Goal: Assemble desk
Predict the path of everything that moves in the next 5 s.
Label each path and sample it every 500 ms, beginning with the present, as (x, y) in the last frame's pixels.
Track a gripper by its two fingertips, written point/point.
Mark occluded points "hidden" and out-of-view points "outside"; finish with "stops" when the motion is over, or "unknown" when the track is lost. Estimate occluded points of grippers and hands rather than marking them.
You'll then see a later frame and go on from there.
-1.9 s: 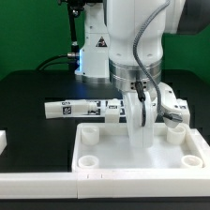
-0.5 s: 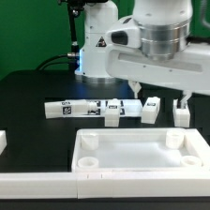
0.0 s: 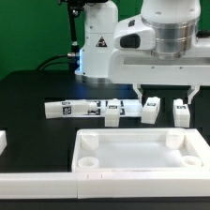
white table leg: (181, 113) (181, 113) (181, 113) (181, 113) (181, 113) (181, 113) (181, 113) (181, 110) (180, 98) (178, 78) (186, 81)
gripper: (147, 101)/(182, 101) (162, 97)/(197, 99) (161, 98)/(194, 100) (168, 101)/(200, 104) (173, 102)/(205, 104) (170, 105)/(201, 108) (170, 111)/(199, 115) (177, 113)/(190, 114) (174, 97)/(188, 97) (172, 69)/(188, 69) (181, 55)/(199, 53)

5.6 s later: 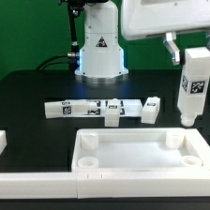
white table leg: (194, 85) (193, 97) (196, 110) (198, 120) (195, 121) (194, 124) (194, 127) (194, 129) (193, 130) (192, 130) (194, 131)
gripper: (184, 62)/(203, 60) (181, 69)/(201, 67) (184, 88)/(203, 86) (189, 93)/(208, 92) (182, 94)/(201, 93) (184, 95)/(202, 94) (185, 102)/(203, 101) (187, 102)/(205, 101) (178, 103)/outside (177, 108)/outside (180, 106)/outside

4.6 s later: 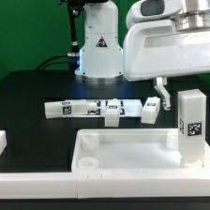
white table leg: (192, 130) (195, 131) (196, 131) (192, 132) (190, 130) (190, 130) (190, 130) (191, 130) (194, 130) stops
gripper: (176, 107)/outside (180, 107)/outside (188, 105)/outside (185, 106)/(204, 107) (194, 104)/(206, 107) (175, 101)/outside (169, 105)/outside (177, 107)/outside (184, 106)/(204, 107) (183, 105)/(196, 108) (194, 105)/(197, 109)

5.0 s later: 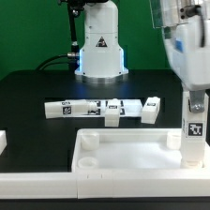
gripper: (194, 105)/(197, 109) (194, 102)/(208, 110) (187, 104)/outside (181, 103)/outside (191, 103)/(208, 106) (204, 103)/outside (188, 99)/outside (178, 101)/outside (177, 106)/outside (188, 106)/(208, 108) (189, 105)/(200, 109)

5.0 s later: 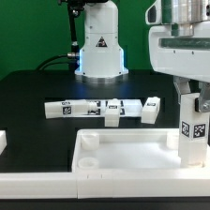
gripper: (189, 105)/(200, 109) (198, 105)/(201, 109) (192, 102)/outside (184, 104)/outside (180, 106)/outside (187, 107)/(204, 111) (187, 106)/(196, 111) (193, 106)/(196, 111) (186, 103)/outside (177, 107)/outside (189, 109)/(208, 112)

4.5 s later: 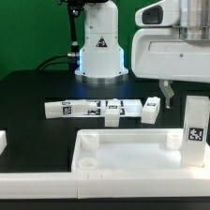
white table leg: (195, 135) (194, 134) (194, 134) (194, 134) (194, 135) (195, 135) (193, 135) (193, 134) (192, 135) (183, 134) (183, 134)
white square tabletop: (139, 155) (139, 155) (139, 154) (139, 154) (139, 155) (139, 155) (139, 155) (139, 153) (134, 144) (131, 151) (131, 151)
gripper: (177, 107)/outside (189, 109)/(208, 112) (195, 108)/(203, 112) (190, 104)/(206, 112) (178, 106)/outside (181, 113)/outside (188, 113)/(206, 116) (190, 111)/(201, 117) (201, 112)/(200, 118) (203, 111)/(201, 122) outside

